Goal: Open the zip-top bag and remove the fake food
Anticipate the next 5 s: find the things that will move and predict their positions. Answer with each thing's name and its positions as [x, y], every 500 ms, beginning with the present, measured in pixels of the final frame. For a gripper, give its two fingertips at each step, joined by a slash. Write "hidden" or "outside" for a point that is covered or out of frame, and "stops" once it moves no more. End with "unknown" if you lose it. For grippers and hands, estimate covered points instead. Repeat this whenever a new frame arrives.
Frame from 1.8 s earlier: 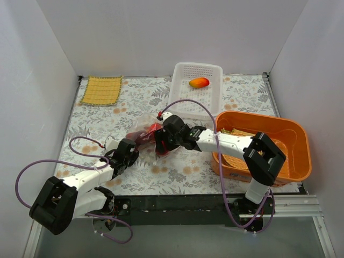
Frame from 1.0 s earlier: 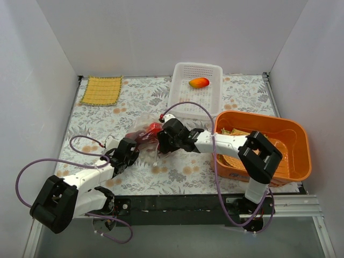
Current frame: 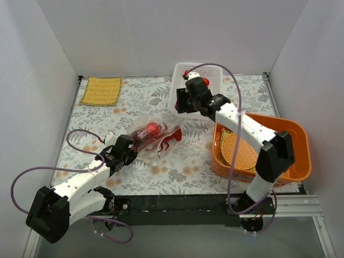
clear zip-top bag: [154, 139] [155, 137] [151, 138] [149, 140] [146, 140] [146, 140] [140, 134] [141, 128] [145, 124] stops
red toy lobster: [159, 139] [160, 137] [156, 138] [152, 139] [151, 141] [150, 138] [143, 133] [148, 128] [151, 118] [152, 113] [153, 111]
red toy pomegranate: [181, 105] [194, 105] [200, 106] [204, 105] stops
dark maroon toy fruit: [137, 136] [139, 132] hidden hidden hidden hidden hidden [135, 150] [139, 147] [141, 144] [140, 142]
red and yellow toy apple: [153, 128] [152, 126] [153, 125] hidden [147, 129] [143, 128] hidden hidden hidden hidden hidden
robot's left gripper: [134, 154]/[135, 154] [133, 154]/[142, 147] [142, 138]/[153, 134] [156, 139]/[159, 139] [149, 142]/[150, 142] [150, 143]/[150, 143] [152, 130]/[152, 130] [148, 121]/[148, 121] stops
robot's right gripper: [178, 108]/[189, 106] [182, 98]/[197, 97] [175, 122]/[188, 119] [170, 139]/[177, 138] [166, 142]/[174, 141] [166, 134]/[169, 134] [157, 125]/[157, 124] [158, 121]/[158, 121] [156, 112]/[157, 112] [155, 107]/[155, 106] [154, 105]/[155, 105]

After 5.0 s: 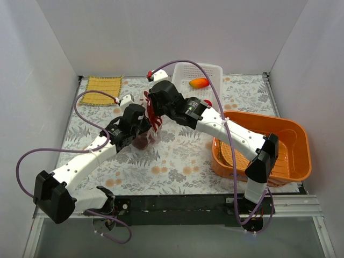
red toy lobster: [153, 111] [152, 106] [153, 104] [154, 102] [156, 94] [171, 81] [195, 75] [198, 82] [199, 92] [198, 95] [196, 91]
dark maroon toy fruit: [140, 142] [142, 139] [141, 138] [140, 137] [138, 135] hidden [134, 135] stops
orange toy mango: [199, 83] [199, 83] [199, 83] [199, 83] [199, 83] hidden [199, 83] [199, 83] [199, 83] hidden [190, 78]
robot's left gripper: [149, 122]/[149, 122] [150, 127]/[150, 126] [144, 122]/[145, 122] [143, 127]/[144, 126] [139, 129]/[139, 129] [137, 131]/[138, 131] [139, 131]/[139, 131] [144, 128]/[144, 128] [146, 126]/[147, 126] [147, 126]/[148, 126] [150, 124]/[151, 124]
robot's right gripper: [155, 104]/[155, 104] [153, 97]/[154, 97] [158, 96]/[159, 95] [159, 90]/[159, 90] [163, 83]/[163, 83] [183, 73]/[183, 73] [213, 65]/[213, 65] [211, 75]/[212, 75] [204, 78]/[216, 81] [167, 100]/[170, 100] [154, 121]/[156, 121]

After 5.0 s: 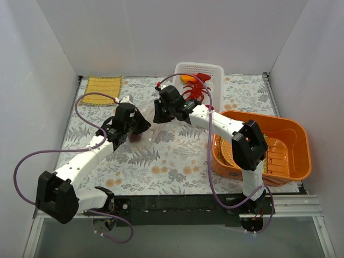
clear zip-top bag: [147, 127] [148, 133] [147, 134] [145, 136] [144, 136] stops
robot's left gripper: [150, 124]/[150, 124] [137, 127]/[146, 121] [125, 131]/[128, 129] [126, 140]/[128, 138] [130, 144]/[130, 144] [130, 143]/[131, 143] [129, 144]/[129, 144] stops
robot's right gripper: [154, 121]/[156, 121] [158, 135]/[160, 134] [151, 134]/[156, 133] [145, 139]/[150, 138] [140, 144]/[150, 141] [135, 140]/[146, 136] [137, 140]/[148, 137] [142, 140]/[150, 137] [134, 138]/[146, 134] [136, 137]/[144, 134] [149, 133]/[153, 131]

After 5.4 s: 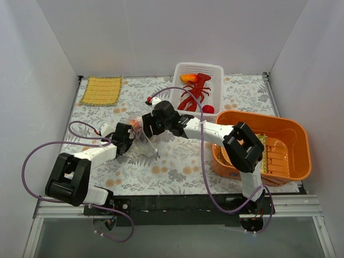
clear zip-top bag: [143, 135] [142, 135] [142, 135] [142, 136] [143, 136] [144, 134] [146, 133] [146, 136] [146, 138] [148, 139] [151, 139]
dark maroon toy fruit: [139, 138] [141, 134] [142, 131] [146, 132] [153, 132] [162, 127] [188, 102] [188, 93] [184, 88] stops
red and yellow toy apple: [134, 125] [133, 124] [133, 123] [134, 124] [135, 124] [135, 125] [135, 125] [135, 127] [134, 128] [137, 130] [141, 133]
robot's left gripper: [127, 144]/[127, 144] [128, 142]/[128, 142] [128, 142]/[129, 142] [126, 141]/[126, 141] [123, 141]/[124, 141] [123, 141]/[123, 141] [123, 142]/[123, 142] [122, 146]/[125, 142] [122, 138]/[125, 134] [127, 128]/[130, 125] [132, 137]/[132, 136]
robot's right gripper: [143, 133]/[152, 129] [138, 136]/[148, 130] [134, 133]/[143, 127] [140, 131]/[150, 126] [148, 134]/[159, 129] [157, 126]/[168, 120] [184, 98]/[197, 96] [185, 90]/[200, 89] [175, 117]/[177, 117] [164, 131]/[164, 131] [151, 134]/[156, 135]

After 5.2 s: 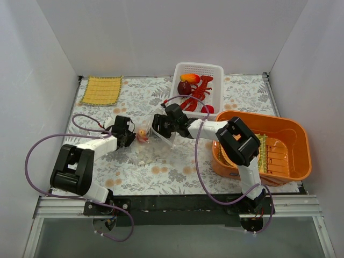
red and yellow toy apple: [142, 134] [143, 135] [144, 135] [147, 135] [156, 133] [168, 129] [184, 115] [192, 98] [195, 89] stops
robot's left gripper: [132, 139]/[133, 138] [134, 139]/[134, 138] [136, 137]/[136, 137] [136, 136]/[137, 135] [132, 133]/[132, 133] [131, 132]/[131, 132] [130, 132]/[131, 132] [130, 134]/[130, 134] [124, 132]/[136, 120] [138, 125]/[154, 117] [138, 127]/[154, 120]
robot's right gripper: [147, 135]/[154, 136] [140, 136]/[150, 136] [138, 133]/[149, 129] [140, 132]/[149, 130] [147, 130]/[156, 128] [159, 131]/[169, 128] [176, 114]/[187, 112] [189, 90]/[203, 89] [189, 91]/[205, 90] [190, 113]/[207, 111] [197, 124]/[213, 123]

